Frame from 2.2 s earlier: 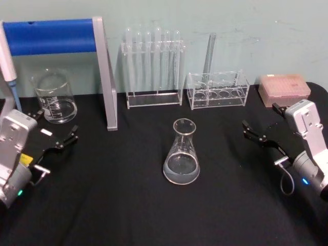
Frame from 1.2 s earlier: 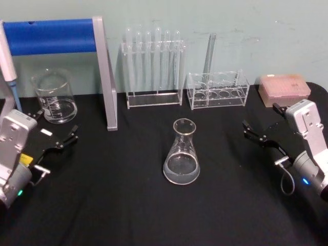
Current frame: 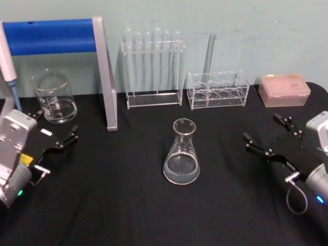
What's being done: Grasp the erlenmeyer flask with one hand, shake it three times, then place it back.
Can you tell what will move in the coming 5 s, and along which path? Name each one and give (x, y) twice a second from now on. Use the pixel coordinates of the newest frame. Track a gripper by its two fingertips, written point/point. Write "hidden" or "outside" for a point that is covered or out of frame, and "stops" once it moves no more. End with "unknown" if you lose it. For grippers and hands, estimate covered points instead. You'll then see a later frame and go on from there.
glass erlenmeyer flask: (182, 155) (182, 155) (182, 155) (182, 155) (182, 155) (182, 155) (182, 155) (183, 154) (183, 152) (183, 144) (183, 136)
robot's right gripper: (247, 135)/(275, 116) (223, 152)/(249, 132) (199, 159)/(223, 137) (184, 150)/(208, 130) (172, 143)/(196, 124) (168, 139)/(192, 120) (168, 139)/(192, 120) (173, 135)/(187, 123) (175, 133)/(185, 125) (175, 127)/(187, 119) (176, 112)/(188, 103)

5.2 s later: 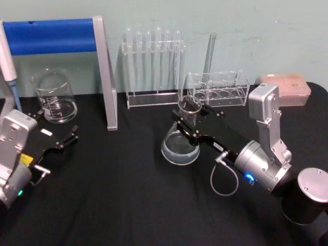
glass erlenmeyer flask: (183, 133) (164, 141) (137, 166) (140, 162) (164, 141) (201, 118) (214, 112) (181, 127) (150, 152) (150, 154) (174, 136)
robot's right gripper: (176, 112)/(188, 103) (155, 120)/(167, 110) (126, 145)/(137, 132) (120, 152)/(130, 138) (156, 116)/(168, 107) (201, 91)/(214, 84) (213, 88)/(226, 82) (175, 103)/(187, 94) (137, 133)/(148, 120) (132, 140)/(142, 126) (166, 114)/(177, 104)

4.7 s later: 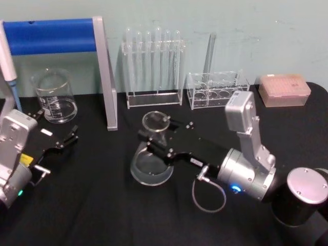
glass erlenmeyer flask: (153, 152) (186, 129) (209, 116) (206, 120) (180, 135) (154, 151) (151, 150) (185, 125) (210, 113) (207, 114) (185, 120)
robot's right gripper: (143, 130)/(153, 118) (181, 103)/(192, 94) (205, 93)/(217, 85) (202, 92)/(215, 85) (164, 109)/(175, 99) (131, 136)/(142, 122) (135, 131)/(145, 118) (179, 101)/(190, 92) (207, 88)/(219, 81) (202, 91)/(215, 83) (178, 98)/(190, 89)

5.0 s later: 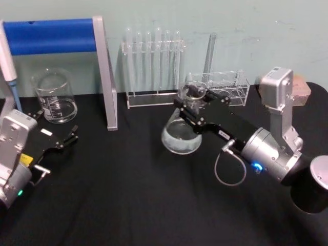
glass erlenmeyer flask: (185, 120) (176, 130) (175, 140) (174, 150) (173, 156) (173, 159) (172, 162) (172, 163) stops
robot's right gripper: (178, 98)/(190, 89) (168, 108)/(179, 99) (167, 119)/(178, 110) (166, 128)/(177, 119) (165, 135)/(176, 126) (164, 139)/(175, 130) (163, 142)/(174, 133) (163, 143)/(174, 134) (162, 144)/(174, 134) (158, 148)/(180, 130) (157, 149)/(180, 129)

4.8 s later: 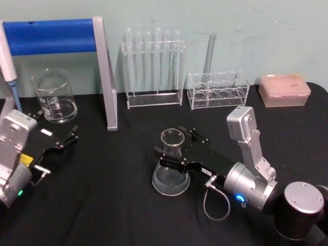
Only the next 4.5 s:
robot's right gripper: (157, 149)/(180, 129) (161, 153)/(184, 133) (178, 161)/(201, 140) (204, 138)/(229, 122) (213, 125)/(241, 112) (208, 132)/(236, 117) stops

